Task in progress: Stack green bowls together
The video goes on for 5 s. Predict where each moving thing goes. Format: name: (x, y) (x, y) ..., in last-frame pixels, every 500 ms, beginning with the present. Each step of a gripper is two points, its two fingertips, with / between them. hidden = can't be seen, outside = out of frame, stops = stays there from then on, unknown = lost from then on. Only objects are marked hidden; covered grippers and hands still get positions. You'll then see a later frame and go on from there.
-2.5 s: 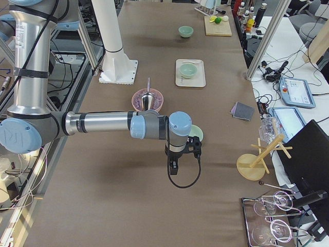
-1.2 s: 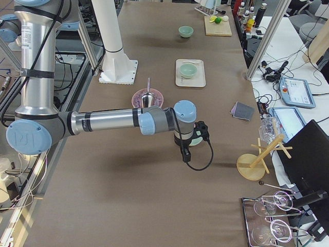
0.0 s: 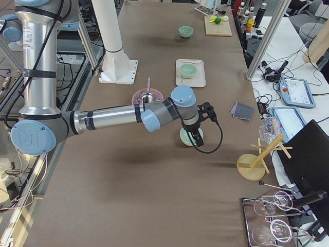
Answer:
green bowl: (186, 32) (186, 32) (186, 32) (186, 32) (186, 32) (186, 32) (186, 32) (186, 32) (188, 33) (193, 35) (194, 40)
robot's left gripper: outside outside (191, 7)/(190, 11) (190, 20)/(189, 25) (189, 23)/(188, 28) (187, 24)/(186, 27) (187, 25)/(186, 28) (186, 26)/(186, 27) (188, 27)/(188, 27) (195, 28)/(194, 28) (197, 33)/(197, 33)
robot's right gripper: (192, 129)/(199, 144) (193, 119)/(198, 133) (193, 120)/(196, 133) (192, 121)/(195, 134) (192, 122)/(195, 134) (191, 122)/(194, 135) (191, 122)/(194, 135) (191, 122)/(194, 135) (191, 122)/(194, 135) (190, 123)/(193, 136) (189, 124)/(192, 138)

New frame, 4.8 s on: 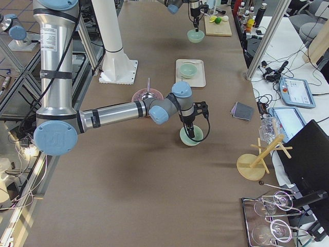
green bowl: (196, 36) (191, 47) (187, 58) (189, 63) (189, 66) (189, 67) (188, 68) stops
robot's left gripper: (197, 30)/(197, 30) (194, 39)/(194, 39) (188, 51)/(188, 51) (189, 56)/(189, 56) (190, 59)/(190, 59) (190, 59)/(190, 60) (189, 60)/(189, 61) stops

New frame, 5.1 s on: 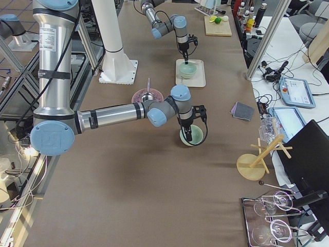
robot's left gripper: (188, 62)/(188, 62) (188, 62)/(188, 62) (187, 59)/(188, 62) (188, 47)/(190, 51) (193, 23)/(192, 28) (189, 11)/(189, 17) stops
robot's right gripper: (187, 127)/(190, 140) (187, 127)/(190, 140) (187, 127)/(190, 140) (187, 127)/(190, 141) (185, 133)/(188, 147) (190, 135)/(193, 148) (192, 138)/(193, 149) (191, 141)/(192, 149) (191, 140)/(191, 147) (189, 142)/(190, 148) (190, 145)/(190, 148)

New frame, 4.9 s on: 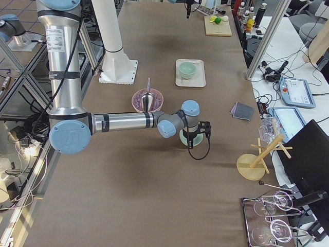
green bowl: (191, 136) (191, 136) (191, 136) (192, 130) (195, 111) (198, 92) (197, 77) (193, 69) (191, 68) (189, 66) (188, 66)
robot's left gripper: (187, 11)/(187, 17) (187, 11)/(187, 17) (187, 11)/(187, 17) (187, 11)/(187, 17) (186, 12)/(186, 18) (186, 10)/(186, 15) outside/(187, 4) stops
robot's right gripper: (190, 145)/(190, 148) (191, 144)/(191, 147) (191, 144)/(191, 147) (191, 143)/(191, 144) (197, 127)/(197, 128) (200, 100)/(200, 101) (196, 83)/(195, 84) (189, 75)/(189, 76) (184, 72)/(184, 72) stops

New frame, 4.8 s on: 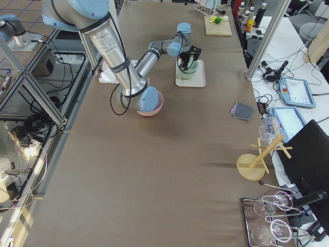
robot's left gripper: outside/(184, 4) outside/(184, 4) outside/(185, 4) outside/(184, 4) outside/(184, 4) outside/(184, 4) outside/(184, 4) outside/(184, 4) outside/(184, 3) outside outside
robot's right gripper: (185, 70)/(185, 70) (185, 71)/(185, 71) (184, 71)/(184, 72) (183, 72)/(183, 72) (184, 72)/(184, 72) (184, 73)/(184, 73) (185, 71)/(184, 74) (190, 68)/(188, 77) (200, 90)/(201, 101) (200, 128)/(204, 142) (169, 169)/(172, 188)

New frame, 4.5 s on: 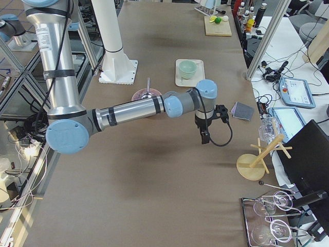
robot's right gripper: (199, 130)/(203, 145) (167, 171)/(170, 190) (161, 177)/(162, 197) (162, 174)/(164, 193) (162, 173)/(163, 193) (162, 172)/(163, 192) (162, 170)/(163, 190) (163, 169)/(165, 188) (163, 167)/(166, 186) (163, 167)/(166, 186) (160, 169)/(164, 188)

